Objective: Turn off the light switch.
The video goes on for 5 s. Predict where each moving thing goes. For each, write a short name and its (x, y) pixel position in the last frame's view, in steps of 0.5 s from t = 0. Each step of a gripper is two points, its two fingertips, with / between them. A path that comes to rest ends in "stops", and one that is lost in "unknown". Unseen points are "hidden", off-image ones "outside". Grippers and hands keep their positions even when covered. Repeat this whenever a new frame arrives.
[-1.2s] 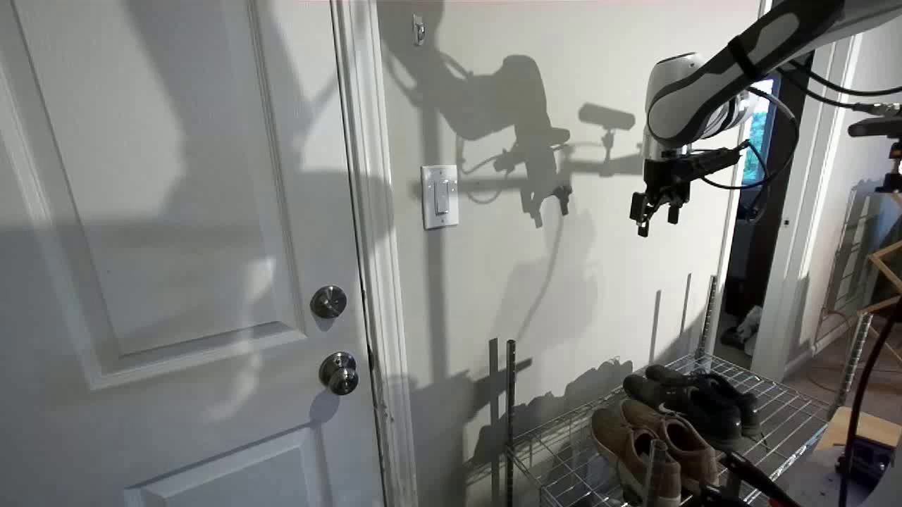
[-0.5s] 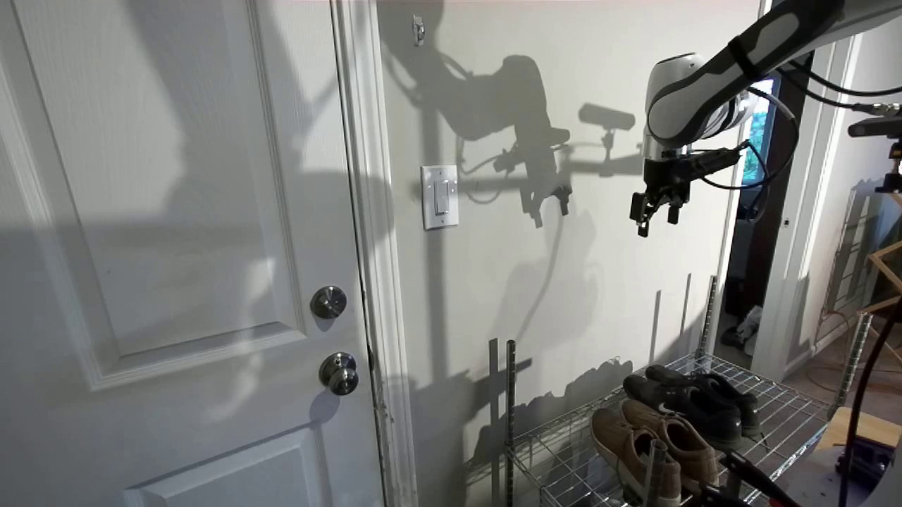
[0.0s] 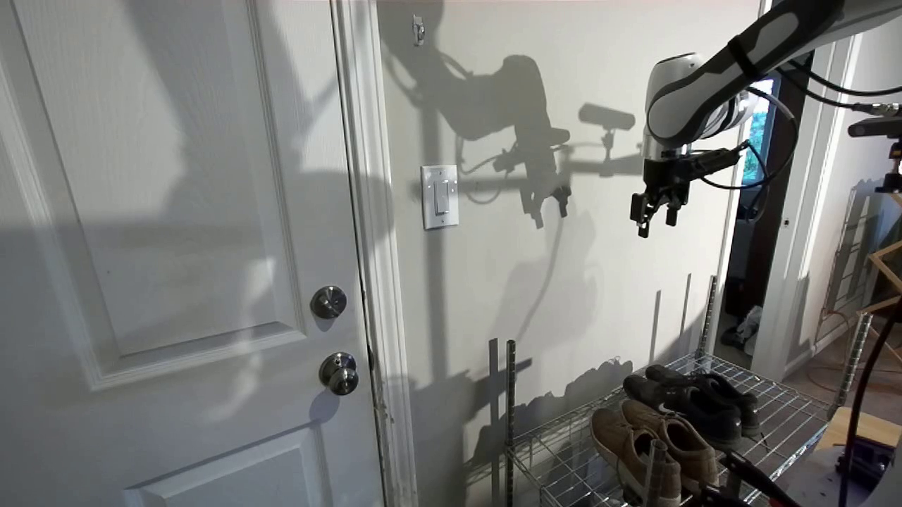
black robot gripper: (643, 235)/(671, 224) (624, 251)/(645, 239) (606, 266)/(620, 254) (588, 281)/(595, 268) (577, 288)/(582, 278) (566, 306)/(569, 298) (555, 327)/(555, 321) (535, 321)/(534, 314) (520, 294)/(518, 284) (504, 264)/(503, 252) (489, 235)/(488, 220)

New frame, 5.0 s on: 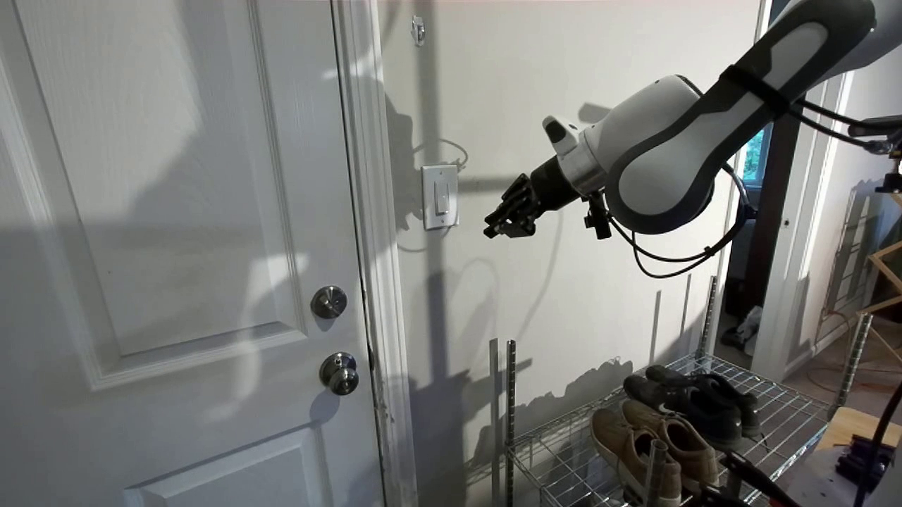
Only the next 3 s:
black robot gripper: (489, 235)/(488, 220) (484, 233)/(484, 214) (475, 225)/(476, 206) (459, 209)/(460, 198) (446, 198)/(446, 192) (443, 202)/(443, 196) (444, 207)/(443, 201)

